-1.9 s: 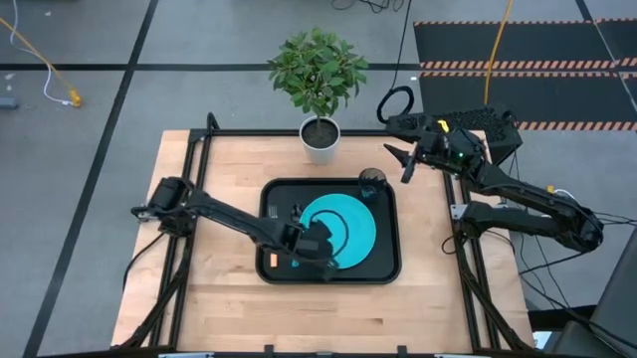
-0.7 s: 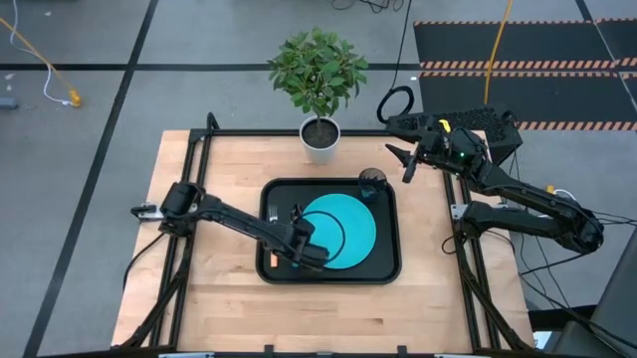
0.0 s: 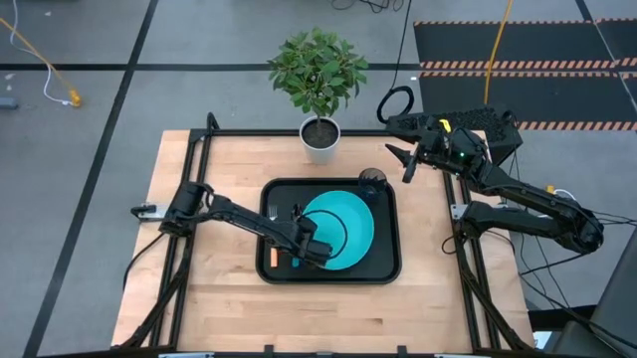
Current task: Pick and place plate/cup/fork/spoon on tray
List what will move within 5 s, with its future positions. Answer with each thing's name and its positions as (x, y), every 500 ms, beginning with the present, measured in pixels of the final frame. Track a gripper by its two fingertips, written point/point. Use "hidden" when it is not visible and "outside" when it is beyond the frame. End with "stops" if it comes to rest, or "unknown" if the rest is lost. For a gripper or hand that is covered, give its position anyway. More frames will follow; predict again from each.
turquoise plate: (336, 230) (344, 245) (344, 243) stops
robot's left gripper: (295, 239)/(301, 244) (295, 235)/(300, 241) (294, 231)/(301, 235) (292, 229)/(299, 232) (296, 233)/(299, 234) (295, 231)/(296, 231) (291, 229)/(292, 229) (290, 233)/(291, 233) (283, 236)/(284, 236) (287, 231)/(287, 231) (289, 225)/(290, 225)

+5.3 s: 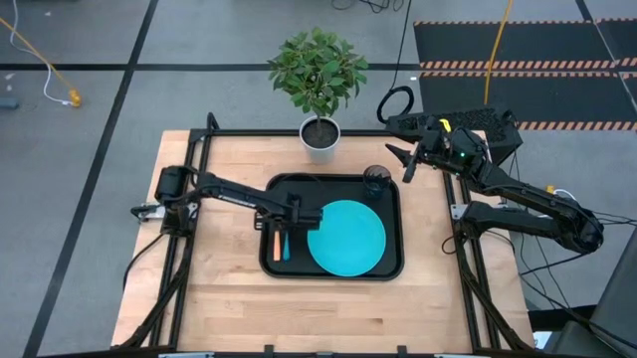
robot's left gripper: (287, 224)/(289, 224) (287, 220)/(288, 220) (288, 221)/(290, 221) (288, 224)/(290, 224) (288, 224)/(290, 224) (287, 223)/(291, 224) (287, 223)/(292, 223) (304, 192)/(309, 194) (310, 173)/(316, 176) (346, 189)/(347, 195) (347, 198)/(346, 204)
robot's right gripper: (387, 143)/(392, 133) (387, 143)/(392, 133) (387, 143)/(392, 133) (387, 143)/(392, 133) (387, 143)/(392, 133) (387, 143)/(391, 133) (387, 144)/(391, 134) (379, 146)/(383, 136) (374, 152)/(379, 142) (372, 160)/(377, 151) (378, 177)/(384, 168)

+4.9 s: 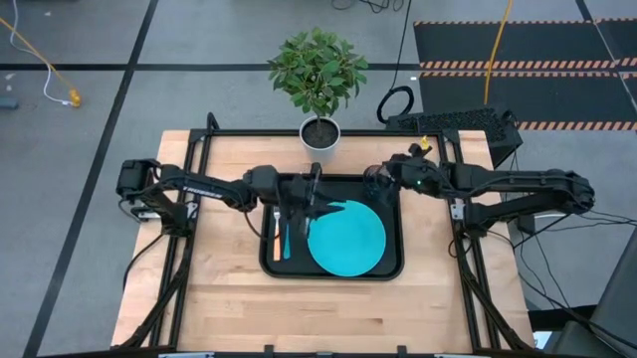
robot's left gripper: (345, 202)/(344, 208) (342, 192)/(343, 198) (338, 180)/(339, 186) stops
robot's right gripper: (376, 171)/(382, 162) (387, 214)/(393, 207) (390, 228)/(398, 223) (384, 233)/(391, 228) (379, 243)/(387, 238) (374, 235)/(381, 230) (375, 242)/(382, 237) (371, 238)/(378, 234) (370, 229)/(377, 224) (373, 224)/(375, 223) (374, 219)/(374, 219)

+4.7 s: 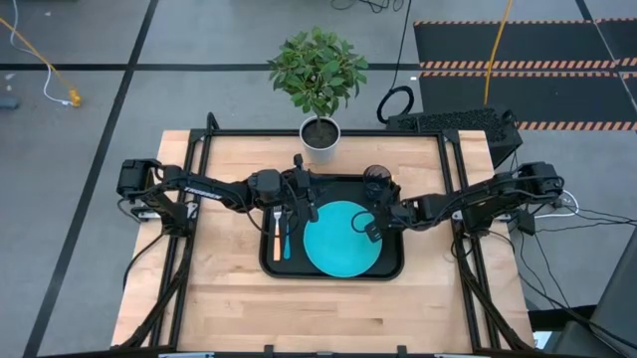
robot's left gripper: (336, 178)/(338, 183) (336, 178)/(338, 183) (336, 178)/(338, 183) (336, 178)/(338, 183) (336, 178)/(338, 183) (336, 178)/(338, 183) (336, 178)/(338, 183) (336, 178)/(338, 184) (338, 181)/(339, 187) (313, 191)/(313, 197) (273, 209)/(272, 214)
robot's right gripper: (374, 221)/(374, 221) (374, 218)/(374, 218) (370, 214)/(370, 214) (370, 211)/(370, 211) (371, 212)/(371, 212) (369, 216)/(371, 215) (366, 217)/(371, 215) (363, 223)/(370, 219) (370, 245)/(372, 237) (391, 243)/(391, 231) (391, 243)/(390, 230)

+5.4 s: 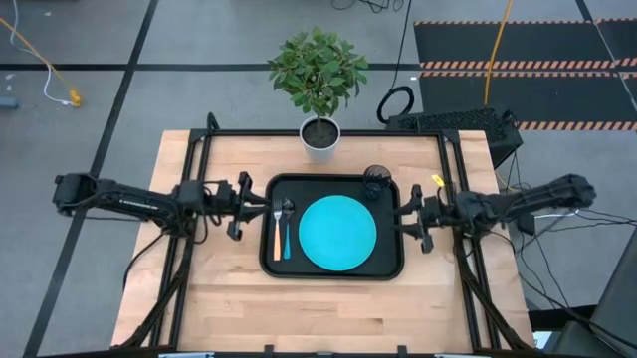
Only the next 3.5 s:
robot's left gripper: (272, 204)/(271, 209) (266, 200)/(265, 205) (259, 207)/(259, 211) (253, 203)/(253, 208) stops

